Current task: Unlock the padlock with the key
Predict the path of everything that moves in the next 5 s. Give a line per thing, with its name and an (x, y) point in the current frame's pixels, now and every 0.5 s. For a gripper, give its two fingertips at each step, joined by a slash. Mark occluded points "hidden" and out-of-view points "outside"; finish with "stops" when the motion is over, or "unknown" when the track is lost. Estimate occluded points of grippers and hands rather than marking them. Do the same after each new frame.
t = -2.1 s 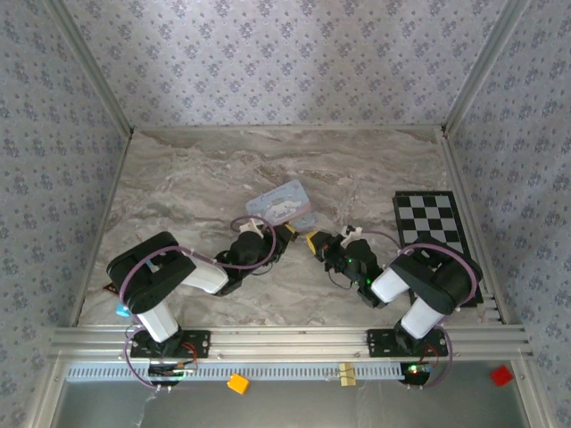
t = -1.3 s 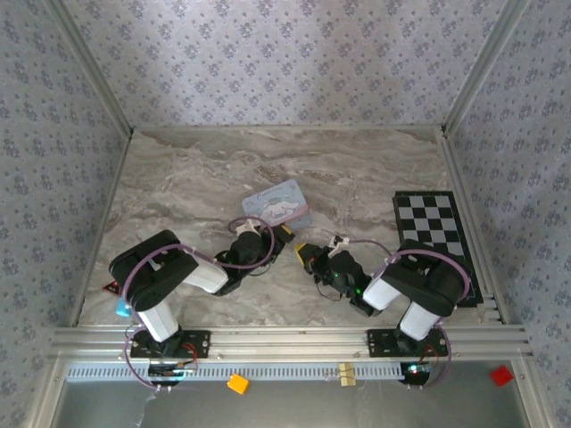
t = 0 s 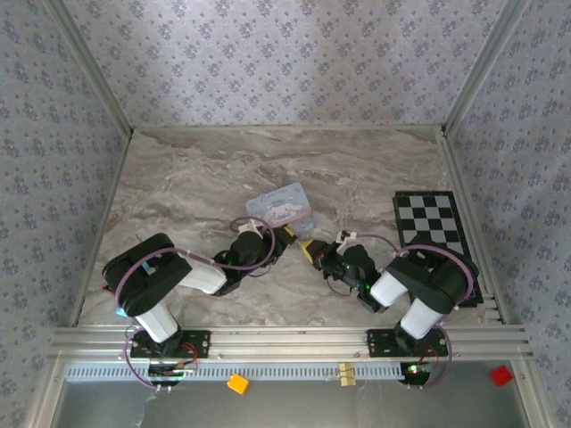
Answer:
light blue cartoon tin box: (281, 210) (279, 210) (280, 210) (281, 210) (283, 210) (283, 210) (286, 210) (289, 211) (291, 216) (290, 223) (289, 228)
small dark padlock: (293, 234) (291, 232) (291, 232) (292, 232) (293, 232) (293, 230) (296, 229) (300, 229) (300, 234) (296, 243) (292, 249)
small silver key: (300, 242) (299, 239) (299, 238) (300, 238) (301, 238) (300, 237) (302, 236) (304, 235) (307, 235) (311, 236) (308, 241)
robot's left gripper: (292, 236)/(293, 234) (291, 233)/(292, 231) (290, 232)/(291, 230) (291, 232)/(292, 230) (292, 232)/(293, 230) (292, 230)/(293, 228) (294, 229)/(295, 227) (298, 229)/(299, 227) (300, 228)/(301, 226) (304, 240)/(305, 238) (287, 250)/(288, 248)
robot's right gripper: (304, 244)/(304, 244) (302, 241)/(302, 241) (302, 240)/(302, 241) (303, 241)/(303, 241) (303, 243)/(303, 243) (302, 240)/(302, 240) (305, 237)/(306, 237) (305, 237)/(305, 237) (306, 235)/(306, 236) (310, 236)/(318, 246) (306, 253)/(320, 247)

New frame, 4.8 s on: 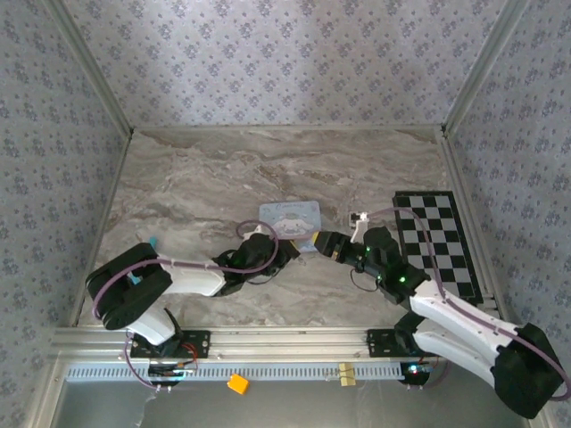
small dark padlock: (294, 249) (288, 250) (281, 252) stops
small silver key: (313, 236) (301, 249) (290, 261) stops
robot's left gripper: (294, 249)/(295, 248) (280, 247)/(281, 245) (278, 250)/(280, 249) (278, 252)/(280, 251) stops
robot's right gripper: (314, 236)/(326, 239) (305, 266)/(320, 255) (288, 270)/(299, 257) (281, 266)/(288, 257) (283, 265)/(288, 259) (282, 262)/(286, 258) (283, 261)/(287, 257) (285, 261)/(288, 258) (286, 261)/(287, 260) (284, 263)/(285, 262) (284, 267)/(284, 267)

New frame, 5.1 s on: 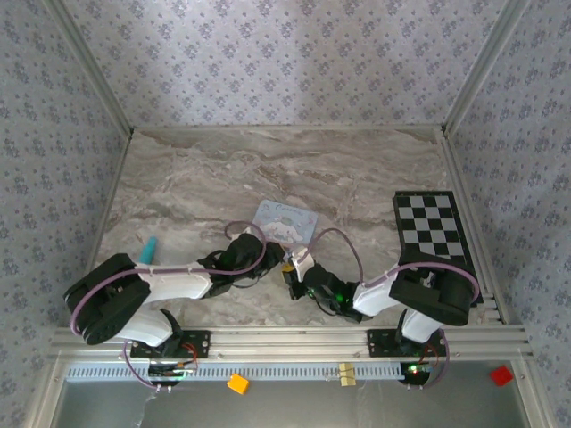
light blue cartoon tin box: (285, 228) (285, 228) (285, 226) (294, 219) (298, 216) stops
small dark padlock: (283, 254) (283, 257) (289, 254) (303, 247) (309, 245) (308, 247) (303, 249) stops
small silver key: (286, 261) (289, 265) (294, 264) (307, 257) (312, 254) (308, 256) (299, 258) (298, 258) stops
robot's left gripper: (278, 257)/(283, 251) (253, 248)/(264, 237) (232, 233)/(249, 223) (256, 240)/(272, 234) (270, 250)/(285, 246) (259, 233)/(276, 228) (254, 229)/(271, 224) (258, 226)/(275, 220) stops
robot's right gripper: (284, 268)/(285, 268) (290, 269)/(290, 269) (294, 267)/(294, 267) (307, 260)/(307, 260) (311, 258)/(312, 258) (309, 258)/(315, 258) (307, 252)/(316, 251) (300, 249)/(310, 249) (300, 243)/(312, 243) (300, 243)/(309, 243) (300, 243)/(303, 243)

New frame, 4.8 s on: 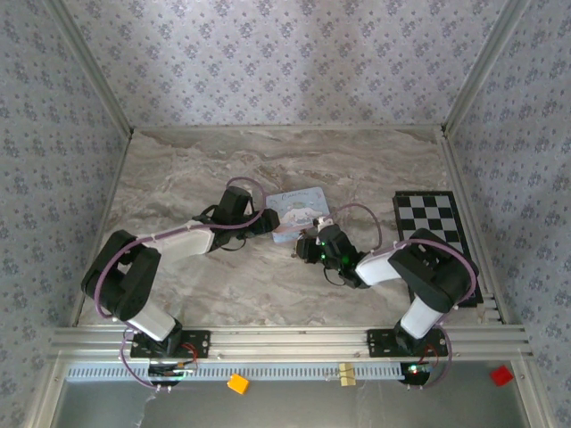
small dark padlock: (300, 246) (304, 244) (310, 240) (323, 243) (324, 260) (317, 283) stops
small silver key: (294, 255) (299, 254) (307, 249) (321, 252) (322, 270) (314, 292) stops
robot's left gripper: (260, 226)/(276, 221) (259, 226)/(275, 220) (260, 225)/(276, 220) (251, 221)/(268, 215) (206, 235)/(227, 230) (192, 245)/(214, 239) (191, 247)/(213, 242) (194, 247)/(217, 243) (185, 243)/(214, 237) (156, 225)/(190, 214) (150, 213)/(183, 208)
robot's right gripper: (298, 244)/(304, 243) (307, 243)/(309, 243) (313, 236)/(314, 237) (323, 237)/(325, 238) (327, 261)/(329, 261) (312, 285)/(314, 284) (312, 280)/(314, 280) (314, 280)/(324, 278) (328, 262)/(346, 259) (373, 226)/(402, 230) (389, 214)/(421, 219)

